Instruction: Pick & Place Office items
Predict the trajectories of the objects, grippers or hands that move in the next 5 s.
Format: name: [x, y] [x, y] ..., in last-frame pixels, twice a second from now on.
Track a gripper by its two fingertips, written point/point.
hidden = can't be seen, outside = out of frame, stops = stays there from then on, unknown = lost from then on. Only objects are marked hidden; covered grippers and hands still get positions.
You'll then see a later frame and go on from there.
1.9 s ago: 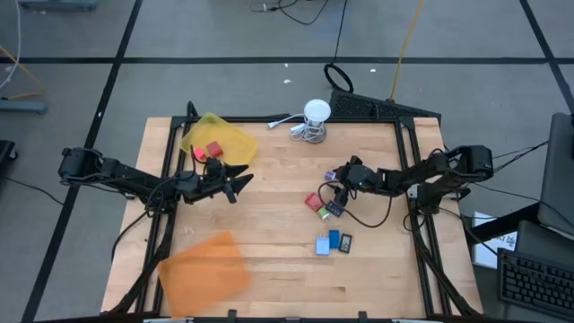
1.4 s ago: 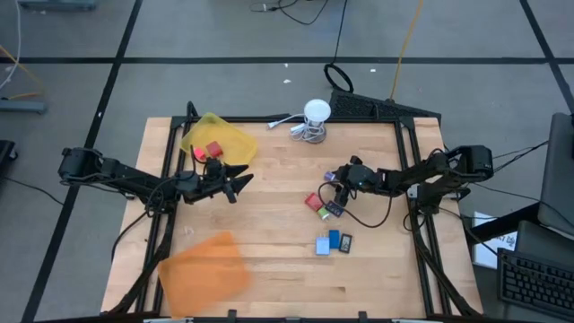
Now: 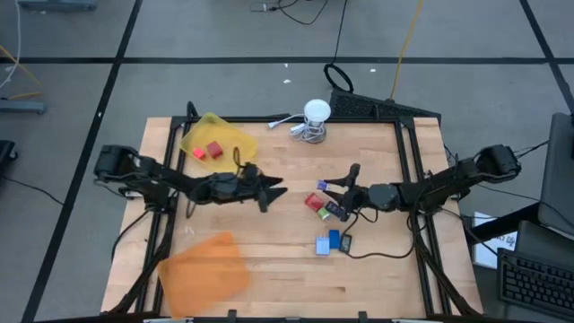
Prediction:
purple and white stamp: [324, 186] [323, 189] [323, 190] [323, 191] [322, 191] [290, 176] [252, 161] [232, 158] [227, 158] hidden [227, 166]
robot's left gripper: [285, 180]/[289, 189] [312, 184]/[316, 194] [322, 186]/[328, 195] [324, 188]/[327, 194] [324, 188]/[326, 194] [302, 172]/[307, 178] [246, 156]/[252, 160] [228, 155]/[235, 156] [227, 155]/[234, 157] stops

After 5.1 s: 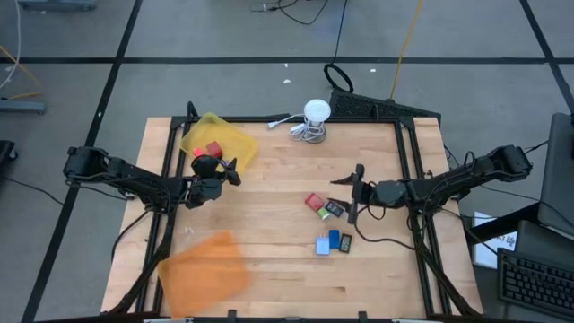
robot's right gripper: [327, 198]/[330, 183] [325, 217]/[327, 204] [324, 220]/[325, 207] [324, 219]/[325, 206] [324, 215]/[324, 206] [325, 213]/[325, 205] [324, 213]/[324, 205] [325, 223]/[324, 215] [325, 222]/[324, 215] [322, 222]/[322, 215] [321, 220]/[320, 212]

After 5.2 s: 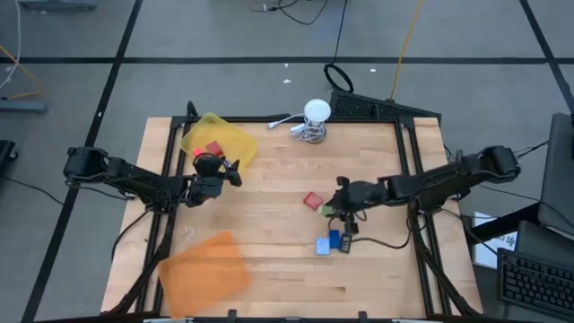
green and white stamp: [326, 211] [338, 189] [340, 194] [340, 194] [340, 192] [336, 195] [331, 202] stops
robot's left gripper: [226, 157]/[240, 160] [227, 157]/[240, 160] [229, 158]/[242, 161] [255, 165]/[262, 173] [286, 170]/[294, 182] [321, 189]/[323, 205] [323, 192]/[325, 209] [325, 192]/[327, 210] [325, 191]/[328, 209] [329, 192]/[333, 210] [329, 190]/[333, 208]
robot's right gripper: [325, 215]/[324, 207] [337, 194]/[337, 186] [341, 199]/[339, 190] [341, 198]/[339, 190] [341, 197]/[339, 189] [337, 200]/[335, 191] [332, 209]/[330, 201] stops

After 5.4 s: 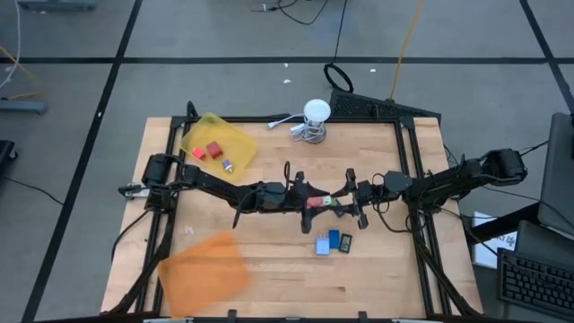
green and white stamp: [329, 201] [301, 186] [273, 171] [251, 160] [236, 157] hidden hidden [243, 156] stops
robot's left gripper: [330, 194]/[332, 205] [324, 186]/[326, 194] [283, 167]/[288, 173] [248, 154]/[253, 157] [231, 152]/[237, 153] [228, 152]/[236, 153] [227, 153]/[238, 154] stops
robot's right gripper: [329, 207]/[327, 198] [328, 208]/[326, 195] [330, 210]/[327, 192] [330, 210]/[327, 193] [330, 210]/[327, 193] [330, 210]/[327, 193] [330, 210]/[327, 193] [330, 210]/[327, 193] [327, 205]/[327, 189] [316, 208]/[320, 192] [312, 209]/[317, 194]

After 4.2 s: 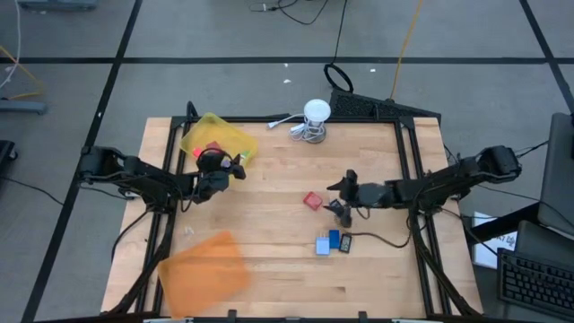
robot's left gripper: [226, 152]/[240, 154] [228, 153]/[241, 155] [228, 153]/[241, 155] [228, 154]/[241, 156] [229, 154]/[241, 156] [229, 154]/[241, 156] [229, 154]/[241, 156] [230, 154]/[241, 156] [239, 158]/[249, 161] [255, 166]/[262, 173] [269, 192]/[270, 197]
robot's right gripper: [323, 206]/[326, 189] [313, 209]/[317, 194] [314, 207]/[318, 192] [311, 209]/[315, 194] [312, 207]/[316, 194] stops

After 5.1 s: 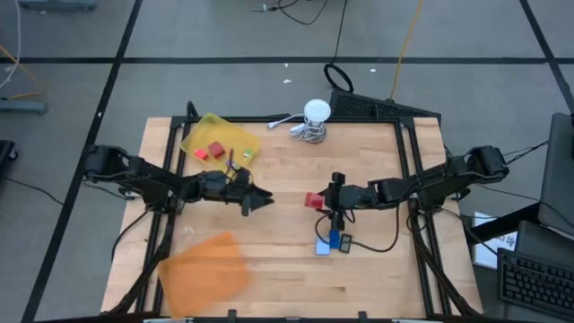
red rectangular stamp: [314, 201] [313, 199] [312, 197] [312, 196] [317, 188] [318, 186] [315, 194] stops
robot's left gripper: [273, 195]/[274, 202] [302, 195]/[308, 205] [311, 192]/[318, 202] [312, 192]/[318, 201] [313, 190]/[318, 199] [312, 191]/[317, 199] [312, 189]/[317, 197] stops
robot's right gripper: [315, 208]/[316, 195] [314, 204]/[316, 191] [314, 202]/[316, 189] [314, 203]/[316, 190] [318, 192]/[322, 180] [321, 188]/[325, 176] [315, 204]/[316, 191] stops

